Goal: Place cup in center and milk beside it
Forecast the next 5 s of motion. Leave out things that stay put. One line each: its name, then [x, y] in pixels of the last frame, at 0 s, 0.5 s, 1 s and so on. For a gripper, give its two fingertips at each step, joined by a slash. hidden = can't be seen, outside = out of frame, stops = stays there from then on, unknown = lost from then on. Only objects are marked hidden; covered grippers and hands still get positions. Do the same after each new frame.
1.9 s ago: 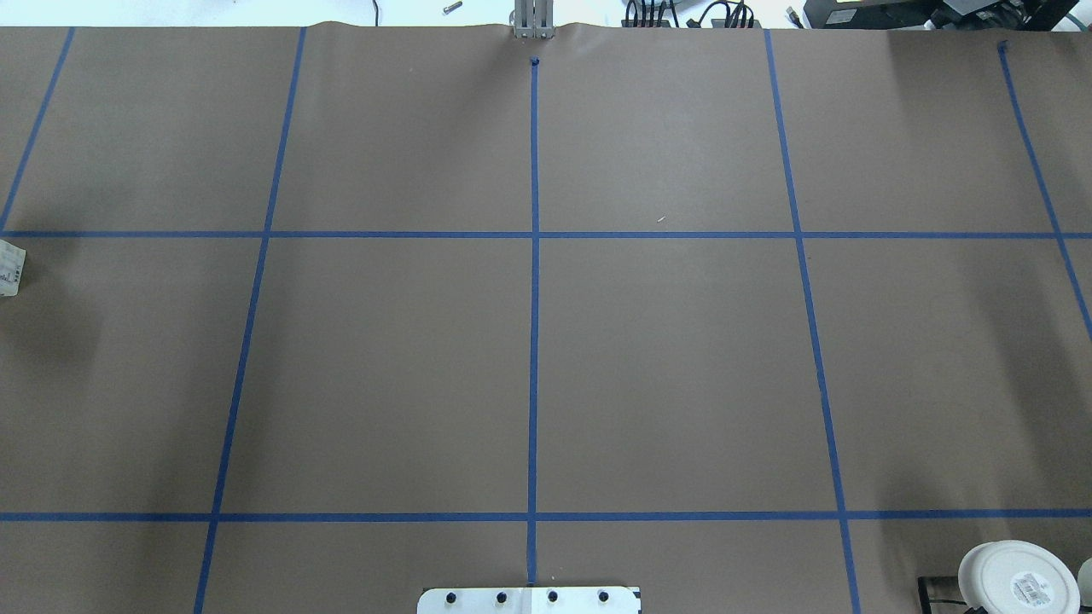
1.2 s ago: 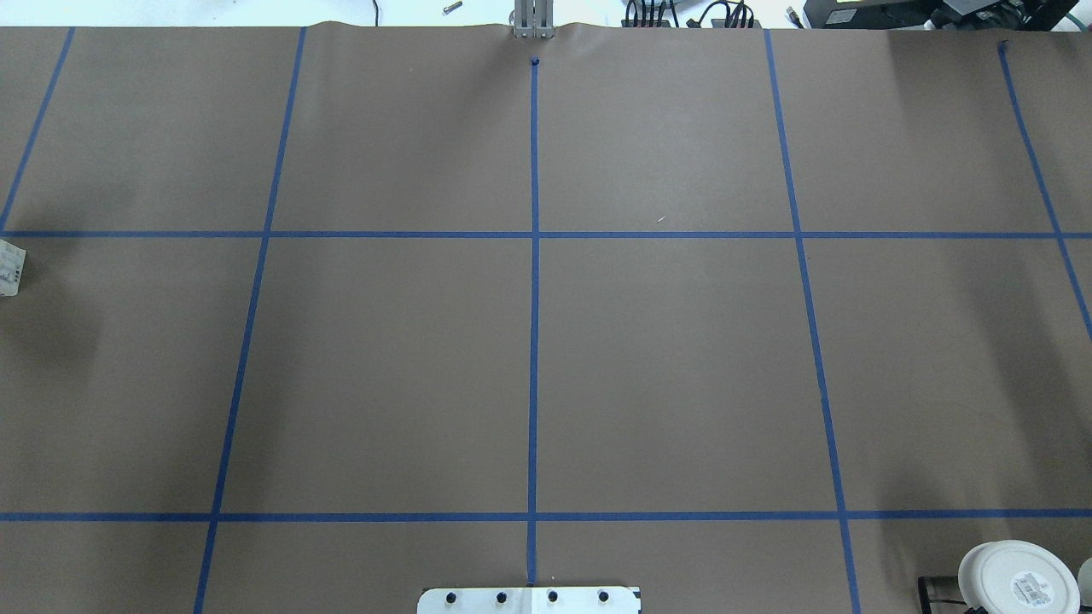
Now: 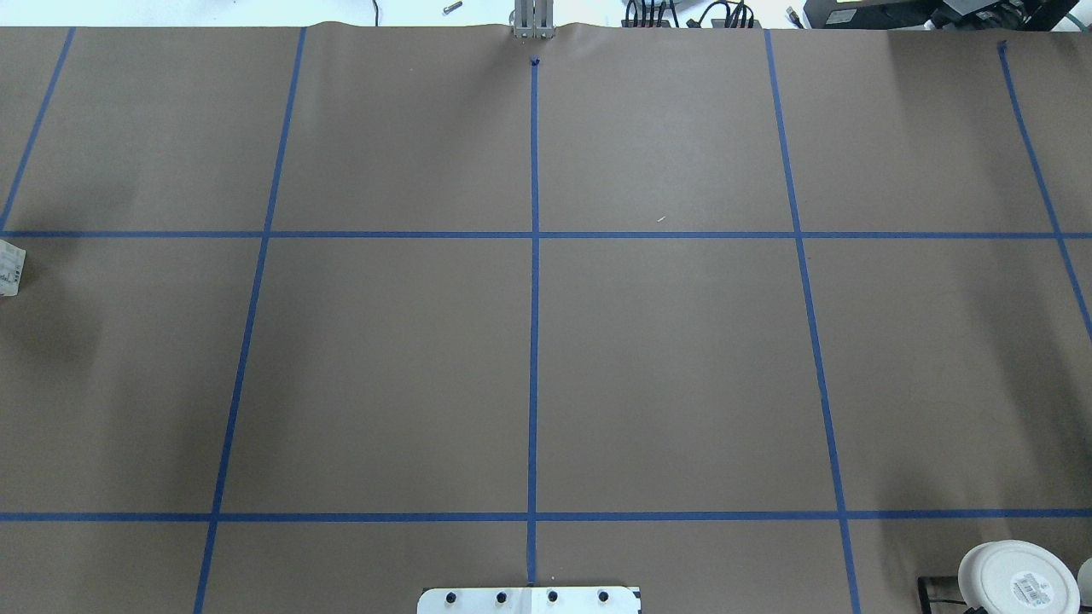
white mug: hidden hidden hidden hidden hidden [988, 211] [868, 217] [672, 268] [575, 313] [545, 327] [532, 332]
robot's right gripper: outside outside outside outside outside [1036, 241]/[1038, 240] [815, 217]/[817, 216] [629, 267]/[632, 267] [537, 317]/[541, 317] [512, 342]/[515, 342] [502, 343]/[505, 342]

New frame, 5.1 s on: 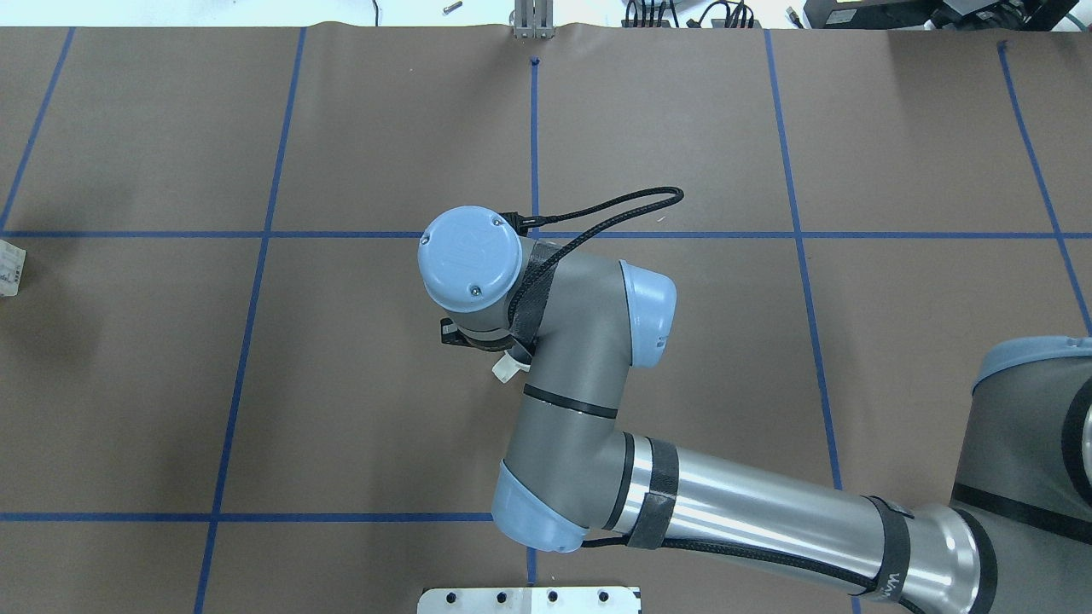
robot's right gripper: [501, 342]/[505, 342] [450, 318]/[505, 314] [525, 200]/[598, 194] [806, 132]/[870, 113] outside outside outside stops

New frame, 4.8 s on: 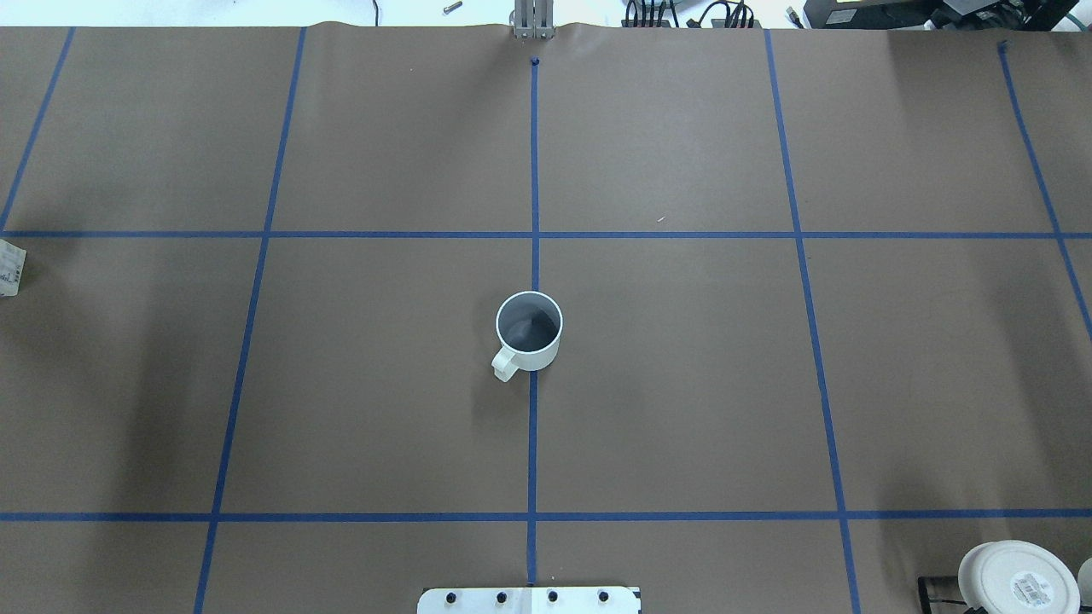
blue and white milk carton: [7, 266] [10, 260] [15, 252] [35, 211] [118, 192] [273, 231] [366, 275] [416, 298] [440, 309] stops
robot's left gripper: outside outside outside outside [65, 156]/[105, 153] [272, 215]/[313, 212] [376, 258]/[416, 255] [413, 285]/[452, 283] [403, 290]/[469, 287] [354, 238]/[432, 239] [167, 151]/[247, 171]

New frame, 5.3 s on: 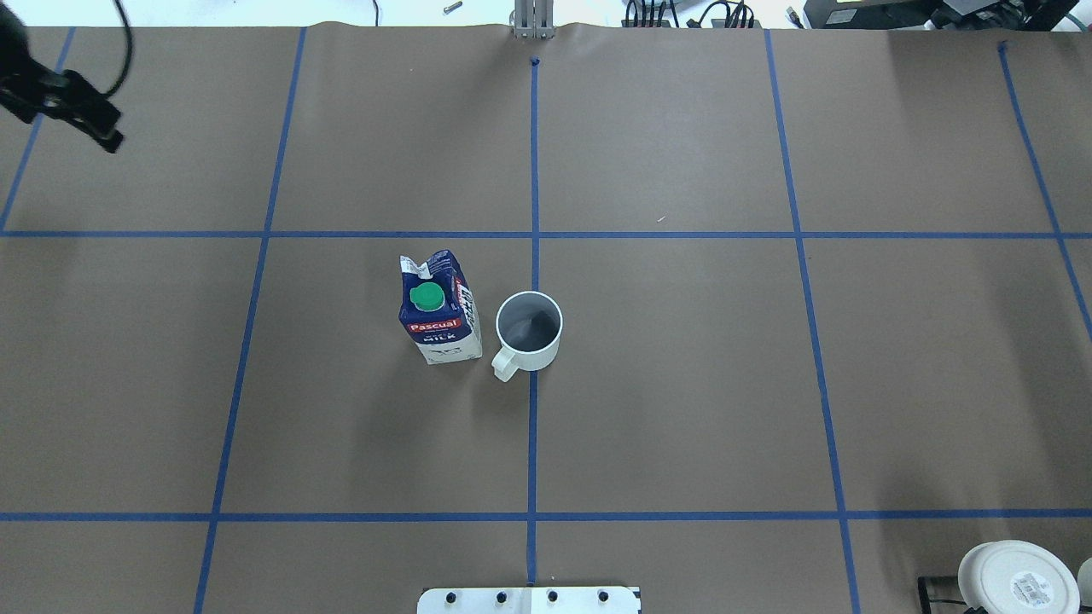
robot's left gripper: [26, 120]/[103, 148] outside outside outside outside outside outside stops

